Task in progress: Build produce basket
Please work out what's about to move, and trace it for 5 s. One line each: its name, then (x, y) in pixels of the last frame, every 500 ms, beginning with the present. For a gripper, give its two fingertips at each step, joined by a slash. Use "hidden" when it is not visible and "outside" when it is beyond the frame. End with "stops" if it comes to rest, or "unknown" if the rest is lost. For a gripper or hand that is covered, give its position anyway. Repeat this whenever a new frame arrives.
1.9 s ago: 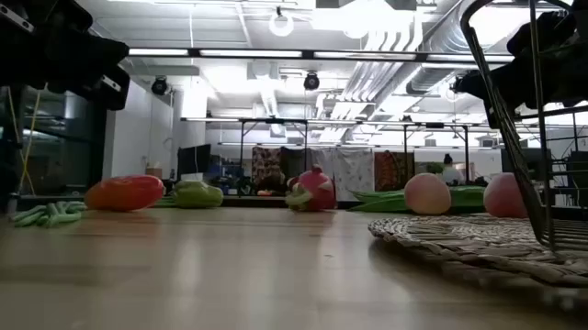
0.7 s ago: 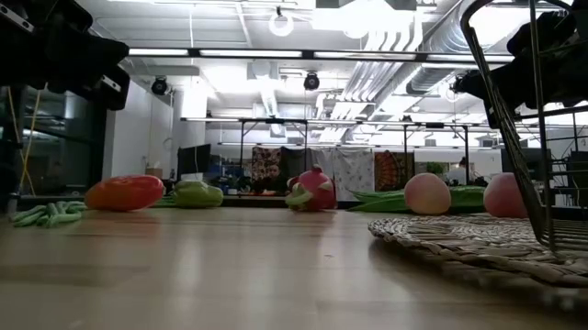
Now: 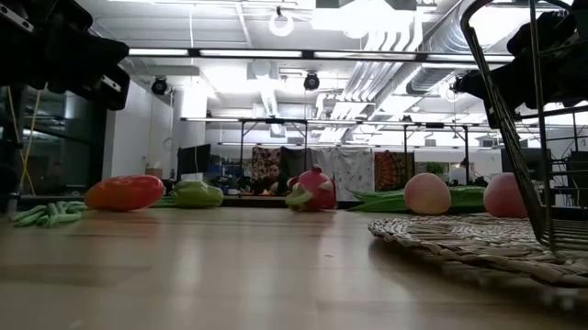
red-orange mango: (125, 192) (125, 192) (125, 192) (125, 192) (125, 192) (125, 192) (125, 192) (124, 192) (122, 192) (150, 149) (198, 77)
robot's left gripper: (127, 53)/(127, 53) (128, 53)/(127, 53) (132, 56)/(132, 56) (143, 55)/(143, 55) (161, 36)/(158, 27) (164, 92)/(165, 80) (146, 139)/(136, 140) (142, 162)/(127, 163) (131, 184)/(114, 184) (133, 189)/(122, 191) (195, 124)/(197, 119)

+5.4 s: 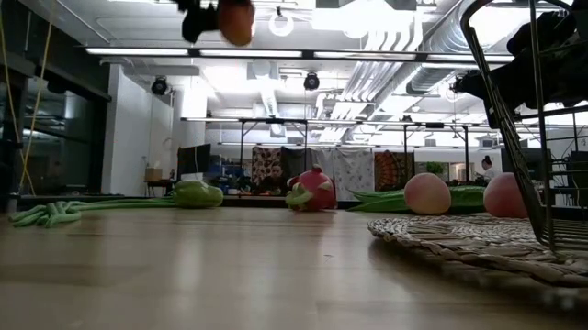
red-orange mango: (236, 19) (254, 3) (260, 0) hidden hidden (260, 1) (267, 1) (274, 2) (281, 2) (303, 1) hidden
robot's left gripper: (241, 26)/(246, 7) (260, 15)/outside outside outside outside outside outside outside outside (276, 1)/outside outside
robot's right gripper: (460, 88)/(460, 88) (460, 87)/(460, 87) (470, 13)/(470, 13) outside outside outside/(312, 18) outside/(281, 15) outside/(264, 14) outside/(263, 8) outside/(283, 7) outside/(359, 22)

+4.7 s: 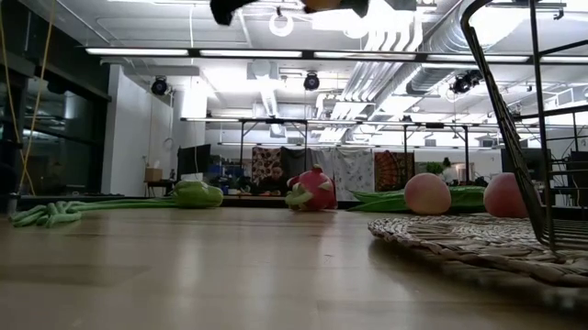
red-orange mango: (321, 1) hidden hidden (577, 79) (577, 155) (574, 161) (575, 179) (576, 191) stops
robot's left gripper: outside outside (221, 8)/outside (221, 7)/outside outside outside outside outside outside outside outside
robot's right gripper: outside/(307, 9) outside/(410, 14) outside outside outside outside outside outside outside/(462, 28) outside/(393, 3) outside

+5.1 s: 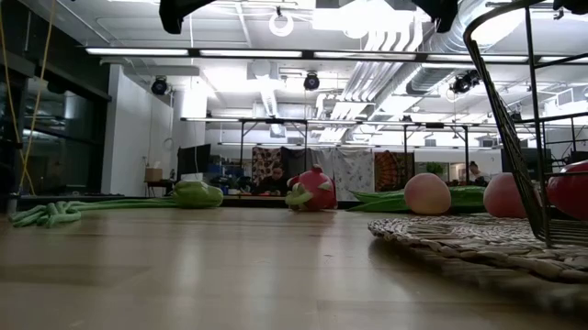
pink dragon fruit: (311, 191) (311, 191) (311, 191) (312, 191) (312, 192) (314, 191) (315, 191) (316, 178) (291, 65) (238, 4) (228, 2)
robot's left gripper: outside outside (243, 78)/(262, 54) (274, 162)/(300, 152) (287, 183)/(313, 176) (276, 191)/(302, 189) (276, 192)/(292, 192) (278, 188)/(279, 188) (273, 73)/(273, 73) (220, 2)/(220, 2) outside
robot's right gripper: outside outside outside outside/(393, 8) outside/(394, 11) outside/(394, 12) outside/(394, 12) outside/(394, 12) outside/(394, 12) outside/(392, 4) outside/(392, 3)

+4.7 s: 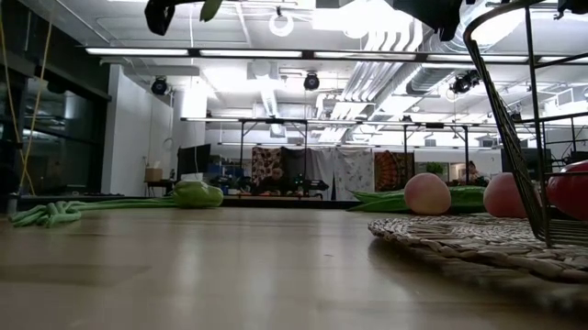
pink dragon fruit: (215, 2) (237, 2) hidden hidden hidden (570, 29) (578, 70) (581, 100) (571, 160) (568, 166) (568, 166)
robot's left gripper: outside (217, 4)/(217, 4) outside outside outside (528, 26)/(530, 23) (515, 58)/(538, 34) (500, 48)/outside (401, 19)/outside outside outside
robot's right gripper: outside/(393, 3) outside/(392, 3) outside outside outside outside outside outside outside outside outside

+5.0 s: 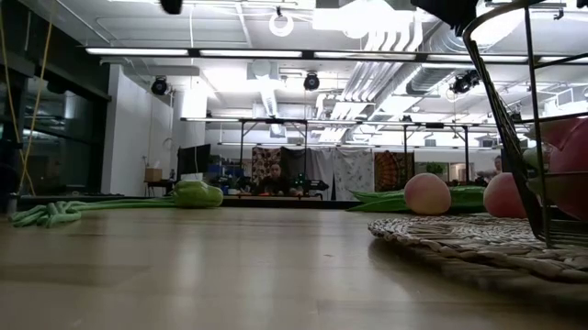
pale pink peach: (427, 194) (427, 194) (427, 194) (427, 194) (426, 194) (426, 194) (382, 88) (341, 4) (319, 10) (319, 10) hidden
robot's right gripper: outside outside/(403, 6) (414, 80)/(445, 94) (416, 160)/(450, 159) (409, 193)/(444, 188) (415, 203)/(444, 197) (374, 101)/(392, 112) outside/(335, 8) outside/(317, 29) outside/(317, 27) outside

